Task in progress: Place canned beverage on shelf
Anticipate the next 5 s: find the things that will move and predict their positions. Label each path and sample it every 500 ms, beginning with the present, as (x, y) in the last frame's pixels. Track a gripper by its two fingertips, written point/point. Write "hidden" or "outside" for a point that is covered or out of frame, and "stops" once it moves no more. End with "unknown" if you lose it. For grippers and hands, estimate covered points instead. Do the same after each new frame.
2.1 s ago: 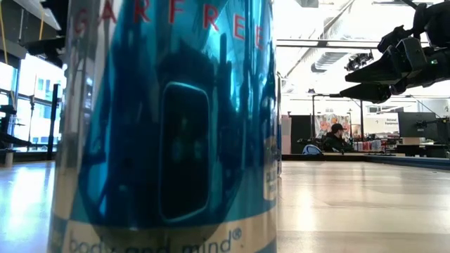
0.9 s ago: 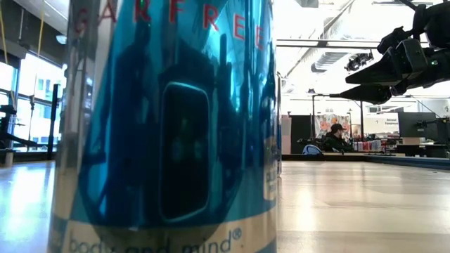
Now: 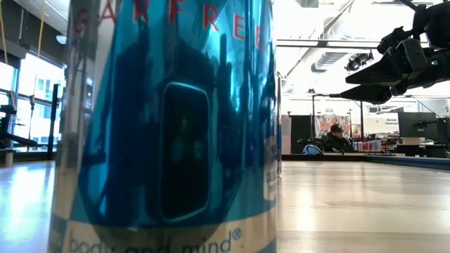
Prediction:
white Celsius peach can: hidden hidden hidden hidden hidden hidden (51, 102) (74, 114) (70, 120) stops
robot's left gripper: outside outside outside outside outside outside (42, 39)/(75, 41) (58, 59)/(85, 60) (53, 74)/(79, 76) (53, 74)/(78, 75) (53, 78)/(84, 80)

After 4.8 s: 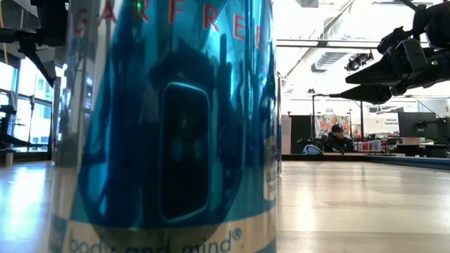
robot's left gripper: (53, 75)/(82, 77) (48, 90)/(82, 92) (51, 90)/(84, 90) (56, 91)/(88, 93) (58, 94)/(91, 94) (57, 95)/(90, 94) (55, 98)/(88, 98) (60, 97)/(86, 97) (65, 95)/(87, 95) (63, 82)/(86, 82) (76, 58)/(96, 54)

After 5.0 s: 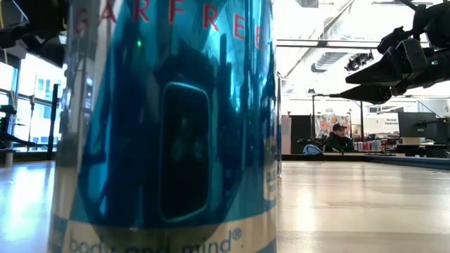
robot's left gripper: (76, 58)/(96, 54) (100, 26)/(115, 21) (102, 15)/(117, 12) (91, 23)/(106, 23) (82, 36)/(99, 36) (80, 39)/(97, 40) (78, 43)/(95, 44) (82, 46)/(99, 47) (81, 48)/(97, 49) (79, 48)/(99, 49) (75, 51)/(105, 52)

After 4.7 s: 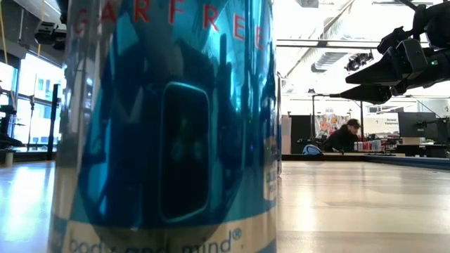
robot's left gripper: (76, 49)/(102, 50) (77, 51)/(108, 52) (67, 63)/(101, 62) (74, 72)/(114, 61) (125, 71)/(158, 48) (156, 50)/(191, 29) (184, 51)/(219, 40) (184, 74)/(216, 66) (195, 78)/(226, 69) (195, 92)/(223, 86) (194, 91)/(213, 87)

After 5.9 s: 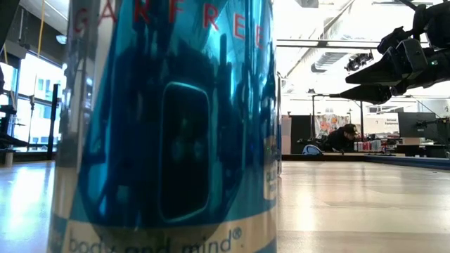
robot's left gripper: (177, 77)/(196, 75) (169, 65)/(189, 63) (146, 55)/(169, 54) (137, 58)/(161, 58) (130, 62)/(156, 62) (126, 63)/(152, 62) (132, 70)/(157, 69) (155, 79)/(178, 77) (166, 88)/(187, 86) (179, 90)/(197, 87) (192, 89)/(207, 84)

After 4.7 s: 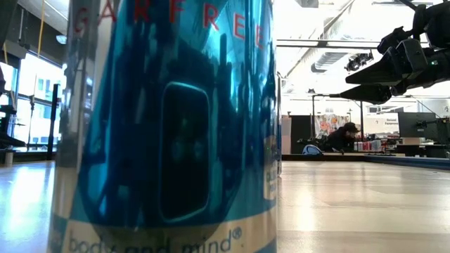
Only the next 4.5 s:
robot's left gripper: (188, 89)/(204, 85) (194, 89)/(206, 84) (192, 88)/(205, 85) (187, 89)/(207, 85) (171, 90)/(202, 87) (152, 73)/(192, 66) (154, 81)/(196, 75) (157, 86)/(198, 81) (162, 87)/(193, 84) (160, 86)/(182, 84)

